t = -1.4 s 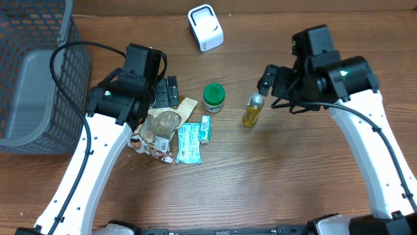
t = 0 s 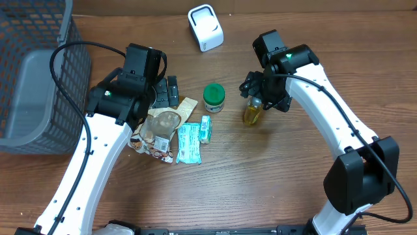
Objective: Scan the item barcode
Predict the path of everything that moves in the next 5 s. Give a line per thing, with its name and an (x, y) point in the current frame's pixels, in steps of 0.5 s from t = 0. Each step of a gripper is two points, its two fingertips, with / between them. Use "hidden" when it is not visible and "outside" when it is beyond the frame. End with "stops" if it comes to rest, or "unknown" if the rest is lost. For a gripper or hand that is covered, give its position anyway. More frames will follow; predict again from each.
yellow liquid bottle with silver cap: (253, 110) (253, 110) (253, 110) (254, 110) (254, 109) (255, 114) (252, 125) (248, 129) (245, 132) (244, 130) (242, 129)
robot's left gripper: (133, 93)/(170, 89) (133, 93)/(170, 89) (133, 93)/(170, 89) (133, 93)/(170, 89) (133, 93)/(170, 89) (133, 93)/(170, 89) (133, 93)/(170, 89) (133, 93)/(170, 89) (134, 89)/(170, 84) (104, 94)/(139, 83) (104, 94)/(139, 83)
robot's right gripper: (249, 96)/(274, 105) (249, 100)/(270, 107) (249, 103)/(269, 110) (253, 106)/(263, 110) (252, 108)/(260, 111) (265, 102)/(272, 105) (256, 124)/(261, 124) (254, 123)/(258, 122) (251, 125)/(255, 124) (249, 122)/(252, 121) (249, 121)/(252, 121)

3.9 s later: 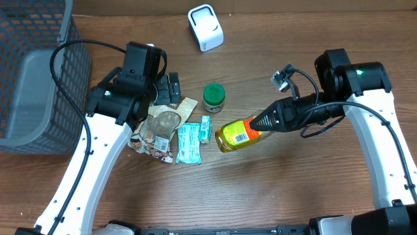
yellow liquid bottle with silver cap: (246, 132) (244, 130) (242, 129) (242, 129) (242, 129) (242, 130) (243, 131) (244, 131) (244, 131) (243, 128) (247, 113)
robot's left gripper: (136, 89)/(172, 85) (104, 93)/(139, 83) stops
robot's right gripper: (252, 125)/(255, 124) (250, 122)/(253, 122) (249, 121)/(252, 121) (249, 121)/(252, 120) (249, 121)/(252, 120) (249, 122)/(252, 121) (249, 123)/(252, 122) (250, 123)/(253, 123) (250, 124)/(253, 123) (250, 121)/(253, 120) (251, 108)/(255, 107)

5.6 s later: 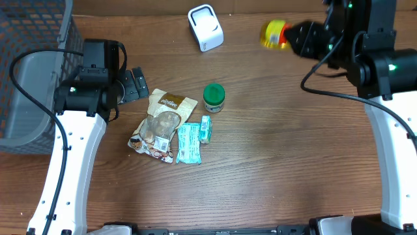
yellow liquid bottle with silver cap: (281, 35) (279, 13) hidden hidden hidden (217, 8) (216, 9) (234, 15) (289, 65) (309, 96) (306, 110)
robot's right gripper: (287, 30)/(296, 32) (260, 12)/(270, 13) outside (238, 16)/(247, 15) (233, 12)/(241, 10) (212, 18)/(218, 13) (213, 25)/(219, 20) (237, 13)/(245, 8) (298, 69)/(308, 69) (308, 98)/(316, 100) (296, 98)/(324, 106)

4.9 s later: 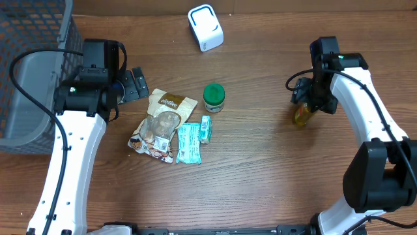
white jar with green lid: (214, 98) (214, 98) (214, 98) (214, 98) (214, 98) (214, 98) (223, 109) (241, 122) stops
robot's right gripper: (298, 101)/(322, 107) (294, 72)/(323, 79) (277, 71)/(303, 76) (227, 71)/(255, 76) (203, 86)/(232, 88) (208, 96)/(228, 97) (221, 104)/(238, 105) (232, 115)/(256, 116) (228, 116)/(258, 118) (230, 120)/(260, 123) (232, 121)/(257, 124)

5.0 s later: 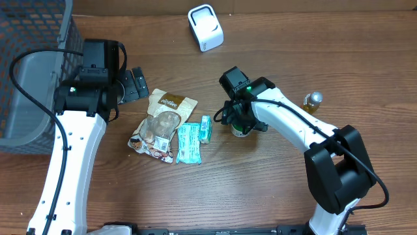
white jar with green lid: (241, 125) (236, 130) (226, 143) (218, 157) (215, 165) (213, 167) (217, 154) (224, 132) (232, 111) (220, 67) (202, 17)
robot's right gripper: (232, 120)/(257, 124) (238, 122)/(254, 125) (226, 131)/(243, 135) (210, 149)/(227, 156) (210, 157)/(227, 165) (208, 159)/(225, 168) (206, 158)/(223, 168) (218, 150)/(235, 154) (227, 108)/(244, 108) (215, 48)/(234, 46) (202, 20)/(219, 18)

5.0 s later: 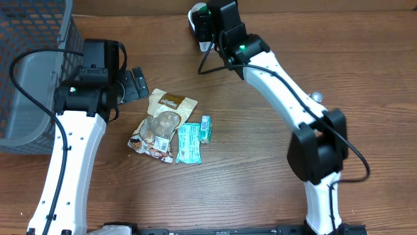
white jar with green lid: (201, 14) (213, 3) (209, 5) (205, 4) (211, 4) (234, 33) (259, 113) (260, 125) stops
robot's right gripper: (202, 19)/(219, 18) (212, 9)/(228, 9) (209, 14)/(224, 13) (205, 11)/(220, 9) (208, 10)/(223, 9) (239, 48)/(257, 46) (254, 112)/(272, 111) (249, 112)/(275, 111) (230, 98)/(249, 98) (206, 115)/(234, 112) (225, 125)/(234, 125)

